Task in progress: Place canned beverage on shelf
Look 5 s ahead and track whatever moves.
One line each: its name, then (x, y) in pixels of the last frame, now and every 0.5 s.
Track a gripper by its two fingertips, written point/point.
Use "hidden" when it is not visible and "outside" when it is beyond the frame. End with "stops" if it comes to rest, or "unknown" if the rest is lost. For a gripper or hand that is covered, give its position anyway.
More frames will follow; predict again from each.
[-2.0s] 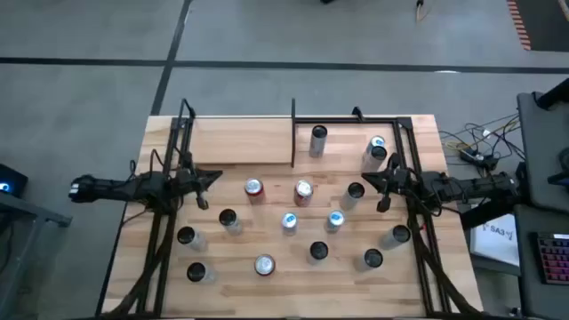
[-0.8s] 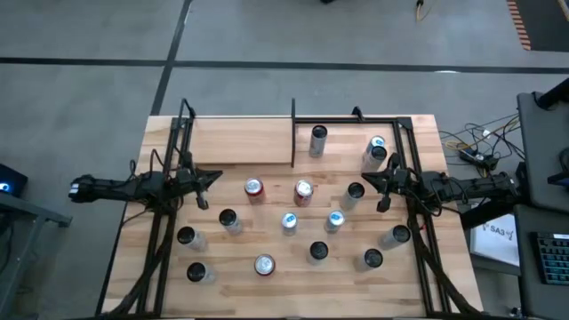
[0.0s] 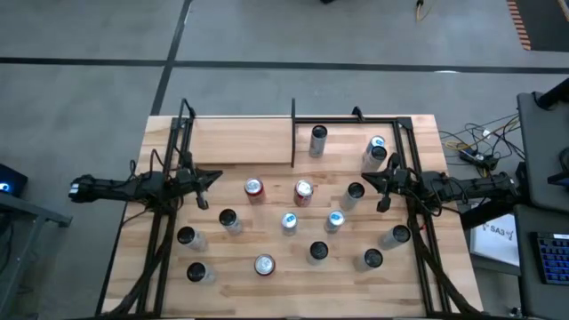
robot's left gripper: (222, 172)/(222, 172) (222, 172)/(222, 172) (205, 160)/(205, 160) (212, 154)/(212, 154) (242, 161)/(242, 161) (242, 183)/(242, 183) (231, 207)/(231, 209) (230, 202)/(232, 219) (226, 205)/(229, 224) stops
robot's right gripper: (358, 178)/(358, 178) (358, 178)/(358, 178) (359, 172)/(359, 172) (362, 164)/(362, 163) (357, 155)/(357, 155) (345, 157)/(345, 157) (340, 163)/(340, 162) (335, 166)/(336, 166) stops

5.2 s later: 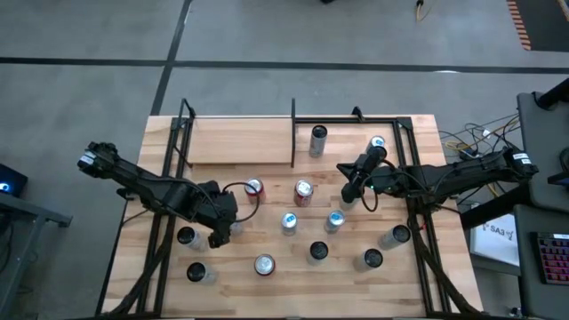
silver can with black lid: (231, 222) (232, 222) (232, 222) (231, 221) (230, 206) (229, 174) (228, 148) (229, 133) (232, 135) (230, 140) (230, 140)
robot's left gripper: (225, 207)/(230, 229) (227, 206)/(232, 229) (226, 209)/(232, 230) (225, 212)/(229, 226) (224, 199)/(227, 215) (226, 162)/(227, 178) (222, 125)/(224, 140) (228, 122)/(230, 135) (228, 121)/(231, 132) (226, 130)/(229, 141) (226, 128)/(230, 140)

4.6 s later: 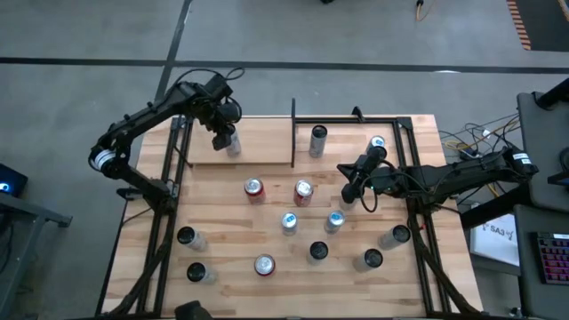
robot's left gripper: (226, 129)/(229, 140) (226, 128)/(229, 141) (223, 126)/(227, 142) (218, 114)/(225, 130) (225, 123)/(229, 131) (229, 130)/(229, 131) (226, 129)/(226, 129) (225, 131)/(225, 131) (239, 150)/(239, 150) (237, 138)/(237, 138) (234, 136)/(234, 136)

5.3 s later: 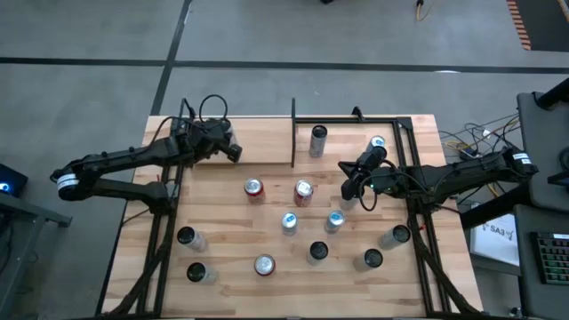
silver can with black lid: (227, 135) (224, 133) (223, 134) (223, 134) (220, 134) (220, 134) (216, 132) (211, 129) stops
robot's left gripper: (231, 135)/(231, 135) (225, 135)/(225, 135) (236, 133)/(236, 133) (234, 133)/(234, 133) (226, 132)/(226, 132) (238, 142)/(238, 142) (222, 118)/(222, 118) (217, 124)/(217, 124) (212, 121)/(212, 121) (209, 120)/(209, 120) (227, 131)/(227, 131)

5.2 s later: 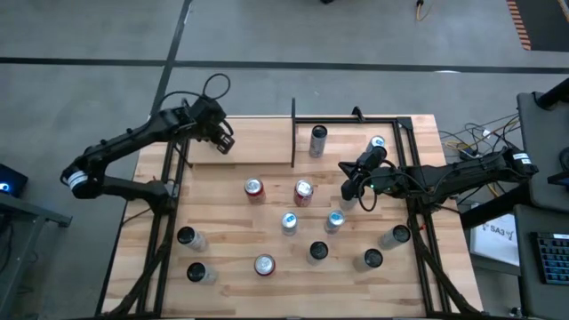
robot's left gripper: (222, 131)/(222, 131) (216, 121)/(216, 121) (220, 116)/(220, 116) (218, 128)/(218, 128) (213, 122)/(213, 122) (213, 119)/(213, 119) (220, 137)/(220, 137) (209, 126)/(209, 126) (209, 122)/(209, 122) stops

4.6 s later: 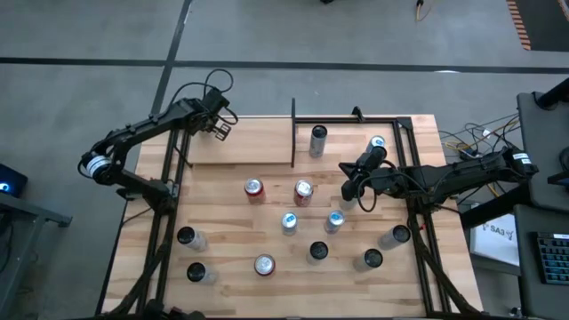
robot's left gripper: (207, 120)/(207, 120) (206, 122)/(206, 122) (206, 136)/(206, 136) (198, 124)/(198, 124) (198, 121)/(198, 121) (197, 120)/(197, 120) (201, 121)/(201, 121) (201, 120)/(201, 120) (199, 117)/(199, 117) (210, 126)/(210, 126) (235, 143)/(235, 143)

